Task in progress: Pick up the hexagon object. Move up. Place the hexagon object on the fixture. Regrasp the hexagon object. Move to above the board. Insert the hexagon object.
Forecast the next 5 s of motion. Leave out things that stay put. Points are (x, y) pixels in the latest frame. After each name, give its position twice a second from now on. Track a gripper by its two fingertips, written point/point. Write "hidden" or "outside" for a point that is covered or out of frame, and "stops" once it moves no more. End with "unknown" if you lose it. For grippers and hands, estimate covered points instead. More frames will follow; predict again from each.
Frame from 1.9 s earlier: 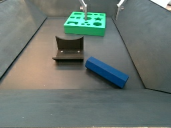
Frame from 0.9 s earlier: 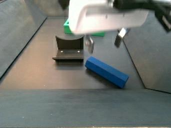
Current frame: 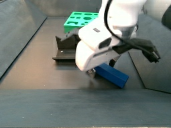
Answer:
blue hexagonal prism: (107, 72) (107, 72) (108, 71) (109, 70) (110, 65) (112, 56) (116, 40) (116, 23) (99, 11) (89, 6) (81, 5)
gripper: (93, 76)/(110, 67) (97, 76)/(106, 71) (100, 75)/(107, 71) (100, 74)/(107, 70) (101, 68)/(108, 64) (102, 58)/(110, 55) (105, 45)/(113, 41) (103, 30)/(113, 27) (88, 15)/(98, 15) (82, 8)/(92, 9) (77, 8)/(87, 9)

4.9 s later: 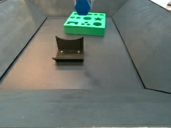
blue hexagonal prism: (83, 4) (74, 9) (67, 14) (69, 20) (70, 33) (70, 39) stops
gripper: (78, 8)/(88, 8) (66, 13)/(77, 14) (63, 12)/(73, 12) (63, 14)/(73, 14) (64, 33)/(73, 32) (65, 40)/(73, 39) (61, 40)/(77, 40) (57, 30)/(77, 30) (54, 16)/(76, 15) outside outside

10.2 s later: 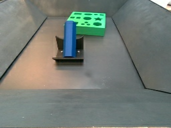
blue hexagonal prism: (70, 39) (70, 39) (70, 39) (71, 37) (75, 28) (78, 16) (81, 4) (83, 0) hidden hidden hidden
gripper: outside (63, 12)/(84, 10) (62, 26)/(82, 24) (65, 35)/(77, 34) (70, 25)/(79, 24) (73, 12)/(82, 12) outside outside outside outside outside

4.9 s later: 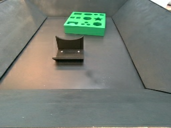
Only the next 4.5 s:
blue hexagonal prism: hidden hidden hidden hidden (98, 0) (99, 2) (99, 6) (99, 10) (99, 12) (99, 13)
gripper: outside outside outside outside outside outside outside (98, 1)/(104, 2) (96, 3)/(102, 5) (96, 6)/(102, 7)

